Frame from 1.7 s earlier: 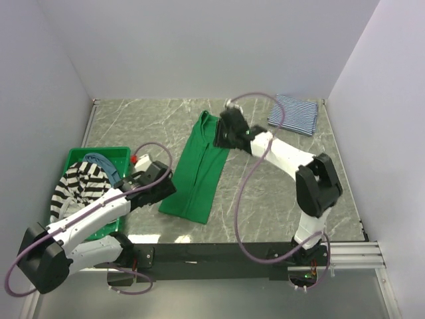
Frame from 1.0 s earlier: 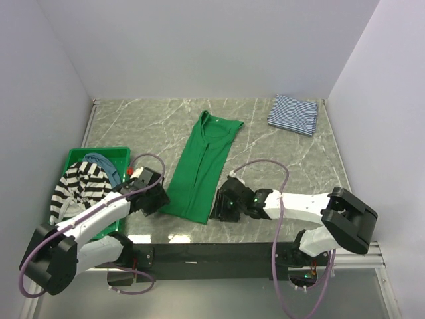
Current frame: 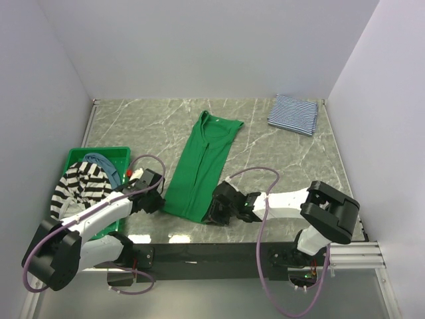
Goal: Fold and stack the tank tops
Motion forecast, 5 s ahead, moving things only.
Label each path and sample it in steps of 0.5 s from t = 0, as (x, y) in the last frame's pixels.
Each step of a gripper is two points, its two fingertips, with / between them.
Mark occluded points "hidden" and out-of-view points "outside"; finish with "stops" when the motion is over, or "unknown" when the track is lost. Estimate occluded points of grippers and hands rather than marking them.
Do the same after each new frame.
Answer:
green tank top: (201, 167) (204, 176) (206, 180) (206, 168) (206, 162) (206, 160) (206, 160) (206, 160) (206, 162) (208, 181) (207, 182)
robot's left gripper: (160, 207)/(162, 205) (175, 217)/(175, 217) (182, 226)/(182, 226) (180, 189)/(180, 189) (185, 159)/(186, 158) (174, 163)/(182, 158) (176, 193)/(186, 186) (180, 193)/(188, 187) (186, 191)/(186, 191) (189, 212)/(189, 212) (187, 199)/(187, 199)
robot's right gripper: (202, 221)/(206, 222) (219, 225)/(219, 225) (230, 231)/(230, 231) (225, 196)/(225, 196) (224, 163)/(224, 164) (229, 157)/(236, 159) (227, 189)/(235, 191) (222, 191)/(228, 194) (223, 193)/(223, 193) (227, 218)/(227, 218) (228, 205)/(228, 205)

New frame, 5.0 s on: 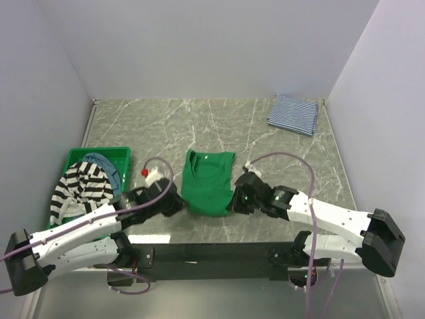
green tank top: (207, 183) (209, 166) (209, 159) (209, 159) (209, 159) (210, 159) (220, 147) (239, 130) (259, 116) (274, 109) (285, 106)
robot's left gripper: (187, 203)/(187, 203) (189, 147)/(189, 147) (180, 140)/(190, 132) (176, 164)/(186, 158) (182, 167)/(191, 162) (186, 167)/(195, 161) (172, 158)/(184, 150) (168, 163)/(180, 156) (170, 162)/(183, 156) (172, 165)/(184, 159) (173, 165)/(185, 160)
robot's right gripper: (228, 208)/(228, 208) (227, 156)/(227, 156) (240, 152)/(247, 155) (229, 160)/(242, 165) (219, 160)/(232, 164) (223, 163)/(223, 163) (231, 147)/(231, 147) (256, 119)/(256, 119) (275, 101)/(275, 101) (286, 99)/(286, 99) (297, 94)/(297, 94)

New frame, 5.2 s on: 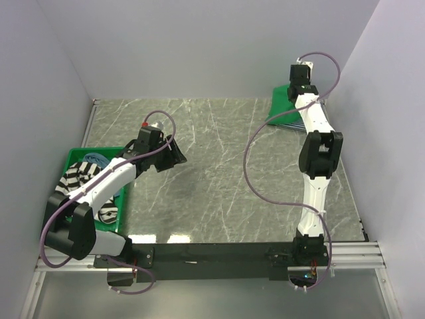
green tank top: (290, 106) (299, 115) stops
black-and-white striped tank top: (83, 193) (83, 193) (83, 193) (83, 193) (83, 193) (83, 192) (87, 186) (119, 159) (174, 170) (182, 186) (182, 187)
robot's left gripper: (174, 165)/(186, 160) (175, 166)/(187, 160) (171, 165)/(183, 159) (101, 181)/(106, 165) (93, 210)/(96, 193) (90, 210)/(91, 201) (79, 174)/(79, 174) (151, 79)/(151, 79) (207, 144)/(207, 144) (218, 238)/(218, 238) (194, 234)/(194, 234)
robot's right gripper: (301, 99)/(301, 99) (309, 109)/(319, 113) (298, 116)/(309, 121) (223, 146)/(236, 146) (214, 160)/(226, 159) (215, 163)/(227, 162) (216, 161)/(228, 160) (240, 127)/(253, 129) (258, 135)/(271, 139) (246, 154)/(259, 156) (218, 179)/(230, 178)

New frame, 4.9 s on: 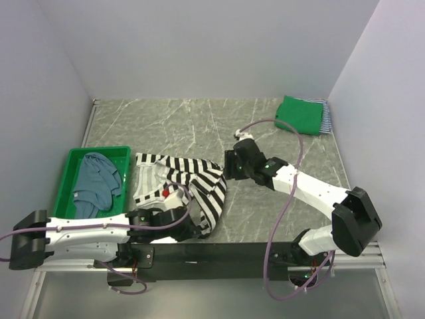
black-and-white striped tank top: (183, 187) (181, 187) (181, 187) (181, 187) (181, 186) (195, 155) (207, 96) (205, 98) (209, 156) (209, 160) (209, 161)
robot's left gripper: (200, 232)/(200, 232) (193, 234)/(193, 234) (193, 235)/(193, 235) (192, 235)/(192, 235) (187, 229)/(187, 229) (154, 144)/(154, 144) (142, 44)/(142, 44) (142, 81)/(142, 81) (170, 198)/(175, 194) (161, 173)/(169, 165) (133, 141)/(139, 133)
robot's right gripper: (224, 173)/(236, 172) (210, 192)/(219, 193) (204, 192)/(213, 195) (206, 190)/(209, 191) (215, 180)/(215, 180) (254, 118)/(254, 118) (267, 40)/(267, 40) (271, 84)/(271, 84) (260, 182)/(263, 184) (250, 177)/(257, 179) (172, 196)/(175, 195)

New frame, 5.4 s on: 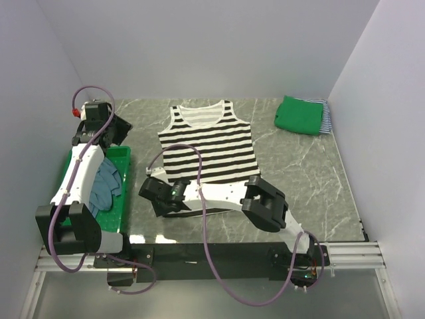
black-and-white striped tank top: (209, 161) (209, 161) (210, 161) (212, 161) (212, 161) (206, 162) (199, 166) (204, 166) (207, 166) stops
robot's left gripper: (126, 134)/(131, 126) (128, 136)/(133, 128) (138, 145)/(143, 137) (157, 146)/(163, 139) (156, 147)/(160, 143) (155, 145)/(155, 145) (149, 133)/(149, 133) (175, 129)/(175, 129) (186, 131)/(186, 131) (189, 132)/(189, 132) (193, 131)/(196, 129)
robot's right gripper: (159, 211)/(164, 209) (160, 216)/(166, 213) (173, 216)/(173, 216) (184, 218)/(184, 218) (185, 215)/(185, 215) (179, 216)/(179, 216) (166, 210)/(166, 210) (191, 212)/(191, 212) (199, 216)/(199, 216) (203, 217)/(203, 217) (204, 218)/(207, 218)

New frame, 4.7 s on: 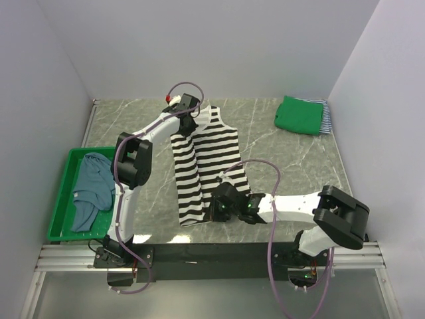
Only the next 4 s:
robot's left gripper: (191, 132)/(191, 132) (192, 129)/(199, 126) (178, 133)/(179, 133) (177, 134)/(178, 134) (175, 127)/(183, 123) (181, 109)/(190, 103) (208, 163)/(218, 161) (211, 178)/(221, 176) (218, 188)/(228, 187)
robot's right gripper: (204, 218)/(204, 218) (207, 214)/(213, 215) (192, 202)/(195, 202) (177, 215)/(180, 214) (164, 210)/(170, 208) (220, 137)/(227, 138) (235, 122)/(241, 124) (232, 133)/(237, 134) (235, 133)/(235, 133)

